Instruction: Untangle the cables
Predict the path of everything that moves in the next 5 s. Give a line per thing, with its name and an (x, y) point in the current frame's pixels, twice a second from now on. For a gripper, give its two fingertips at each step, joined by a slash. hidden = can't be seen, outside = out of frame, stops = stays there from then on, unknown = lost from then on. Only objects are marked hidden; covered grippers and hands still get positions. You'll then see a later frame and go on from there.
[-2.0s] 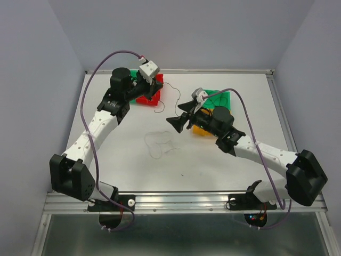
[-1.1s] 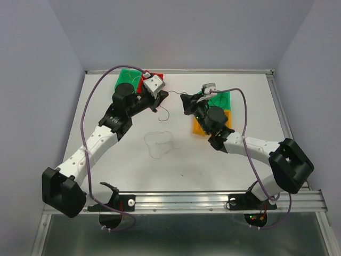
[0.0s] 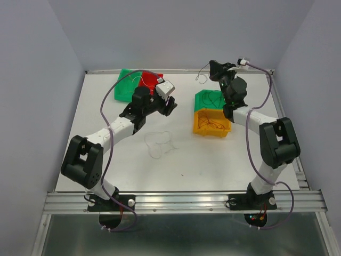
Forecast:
thin dark cable: (202, 75) (206, 87) (210, 96) (212, 98) (213, 99) (213, 98) (208, 99) (205, 100) stops
robot's right gripper: (211, 60)/(211, 60) (211, 68)/(211, 68) (214, 89)/(214, 89) (219, 88)/(219, 88) (222, 92)/(223, 92) (226, 93)/(228, 94) (214, 94)/(221, 96) (184, 88)/(196, 87) (186, 87)/(200, 86) (189, 88)/(199, 88) (194, 92)/(194, 92)

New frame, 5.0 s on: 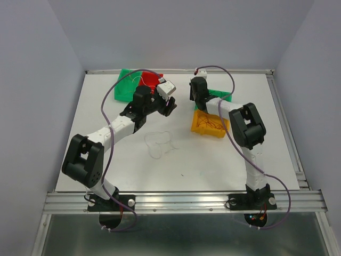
thin dark cable: (206, 98) (209, 96) (213, 98) (215, 98) (217, 98) (219, 97) stops
yellow bin: (210, 123) (210, 123) (211, 123) (213, 121) (211, 120) (209, 118) stops
green bin: (214, 101) (214, 101) (214, 101) (214, 99) (216, 100) (219, 100) stops
robot's left gripper: (170, 98)/(177, 105) (170, 98)/(177, 106) (170, 98)/(177, 106) (170, 98)/(177, 106) (170, 98)/(177, 106) (170, 98)/(177, 106) (174, 106)/(183, 120) (164, 127)/(172, 142) (165, 135)/(172, 149) (166, 126)/(173, 140) (169, 128)/(171, 132)
robot's right gripper: (194, 92)/(194, 92) (204, 90)/(204, 90) (216, 98)/(216, 98) (218, 95)/(218, 95) (220, 91)/(225, 98) (220, 90)/(228, 99) (220, 90)/(234, 98) (221, 92)/(237, 100) (216, 94)/(231, 100) stops

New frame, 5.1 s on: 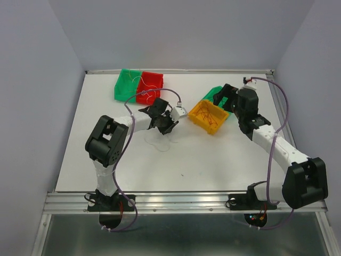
thin white cable: (160, 139) (158, 141) (154, 134) (149, 127) (145, 123) (145, 123) (145, 123) (145, 124) (145, 124) (147, 123) (145, 119)
robot's left gripper: (170, 130)/(171, 132) (166, 130)/(166, 130) (154, 87)/(154, 87) (152, 84)/(152, 84) (147, 116)/(152, 120) (140, 110)/(151, 120) (140, 111)/(151, 121) (139, 113)/(150, 123) (140, 115)/(148, 122) (145, 119)/(145, 119) (145, 114)/(145, 114)

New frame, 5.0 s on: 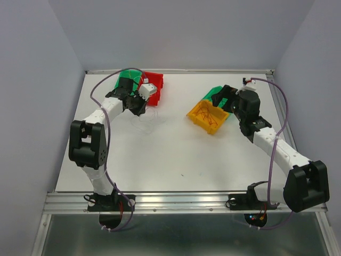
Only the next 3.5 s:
thin white cable: (144, 119) (148, 85) (149, 84) (151, 89) stops
robot's left gripper: (145, 112)/(145, 112) (142, 80)/(142, 80) (143, 69)/(143, 69) (150, 87)/(150, 87) (151, 91)/(151, 91) (145, 81)/(151, 84) (137, 84)/(147, 89) (121, 86)/(139, 92)
robot's right gripper: (213, 95)/(228, 99) (213, 95)/(227, 99) (212, 95)/(227, 99) (212, 95)/(227, 99) (213, 95)/(227, 99) (213, 95)/(227, 99) (215, 99)/(230, 102) (225, 101)/(241, 102)

